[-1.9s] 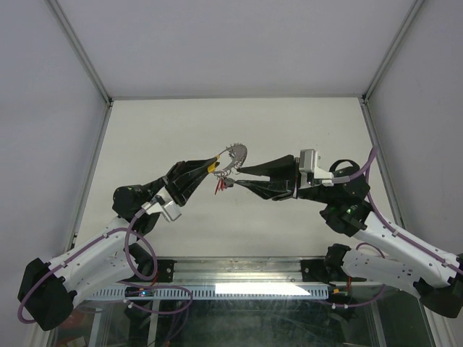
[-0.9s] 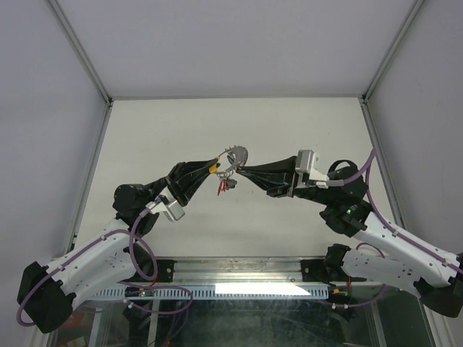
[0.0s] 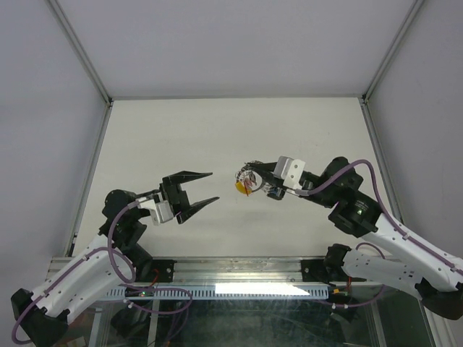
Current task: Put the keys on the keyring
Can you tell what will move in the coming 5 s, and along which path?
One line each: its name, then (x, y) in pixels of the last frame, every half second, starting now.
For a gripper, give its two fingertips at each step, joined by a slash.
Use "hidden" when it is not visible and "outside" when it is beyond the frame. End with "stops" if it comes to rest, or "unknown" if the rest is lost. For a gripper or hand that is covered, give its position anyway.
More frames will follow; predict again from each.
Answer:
large metal keyring with tagged keys: (248, 180) (233, 195) (243, 188) (244, 201) (240, 199) (242, 197) (243, 201) (243, 198) (245, 201) (246, 203) (246, 204)
robot's left gripper: (213, 174)/(219, 195) (215, 174)/(219, 190) (216, 168)/(219, 178) (230, 173)/(231, 181) (235, 174)/(235, 181) (239, 177)/(239, 184) (242, 182)/(242, 187) (243, 181)/(243, 188) (244, 184)/(243, 190) stops
robot's right gripper: (247, 164)/(247, 164) (242, 182)/(242, 182) (242, 179)/(242, 179) (243, 182)/(243, 182) (243, 184)/(243, 184) (243, 185)/(243, 185) stops

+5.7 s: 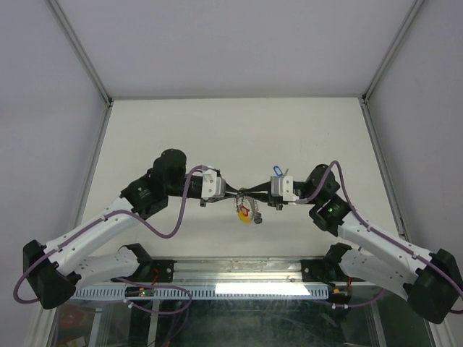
large metal keyring with tagged keys: (247, 207) (239, 220) (236, 223) (238, 220) (239, 218) (241, 215) stops
robot's left gripper: (239, 193)/(239, 196) (236, 208)/(235, 213) (240, 207)/(240, 211) (240, 204)/(239, 209) (238, 207)/(238, 212) (238, 209)/(238, 212) stops
robot's right gripper: (237, 192)/(237, 192) (234, 209)/(234, 209) (235, 213)/(235, 213) (238, 207)/(238, 207) (238, 208)/(238, 208) (238, 210)/(238, 209) stops

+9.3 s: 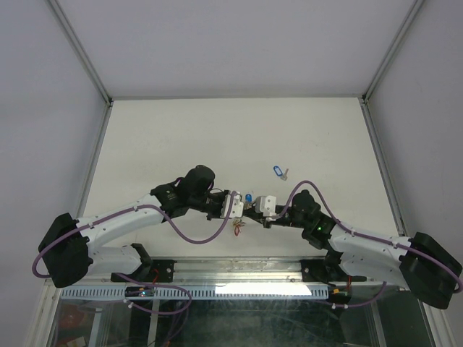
large metal keyring with tagged keys: (242, 212) (241, 212) (240, 210) (241, 202) (241, 192) (240, 188) stops
robot's left gripper: (238, 212)/(237, 216) (238, 214)/(238, 215) (237, 210)/(236, 211) (233, 199)/(233, 199) (230, 187)/(230, 188) (230, 183)/(231, 183) (230, 184)/(230, 184) stops
robot's right gripper: (238, 213)/(238, 213) (238, 213)/(238, 213) (239, 214)/(242, 201) (265, 179)/(275, 175) (286, 176)/(295, 178) (280, 170)/(289, 171) (276, 172)/(283, 171) (277, 174)/(283, 173) (274, 177)/(281, 174) (272, 182)/(277, 176) (275, 181)/(279, 176)

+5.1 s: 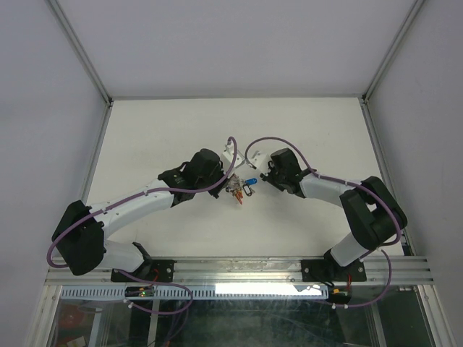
large metal keyring with tagged keys: (237, 186) (237, 186) (236, 186) (232, 187) (230, 191) (231, 196) (229, 193) (227, 190) stops
key with blue tag: hidden hidden (277, 173) (270, 177) (259, 185) (249, 193) hidden hidden hidden hidden hidden
robot's right gripper: (276, 181)/(279, 176) (277, 178)/(277, 178) (275, 172)/(275, 172) (269, 172)/(269, 172) (253, 188)/(253, 188) (248, 190)/(248, 190) (239, 192)/(239, 192) (235, 192)/(235, 192) (229, 187)/(229, 187) stops

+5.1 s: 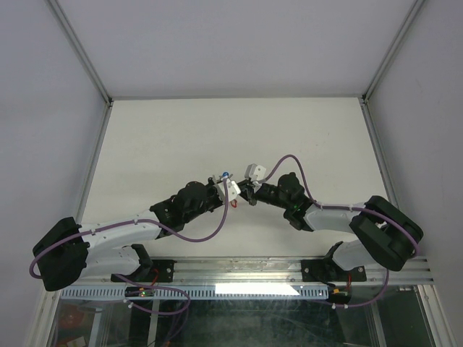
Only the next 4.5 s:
robot's right gripper: (228, 186)/(228, 186) (229, 185)/(229, 185) (229, 184)/(229, 184) (228, 184)/(229, 183) (231, 183)/(233, 180) (241, 177)/(246, 171) (235, 189)/(241, 180) (232, 196)/(237, 191) (229, 201)/(232, 198) (230, 200)/(230, 200)

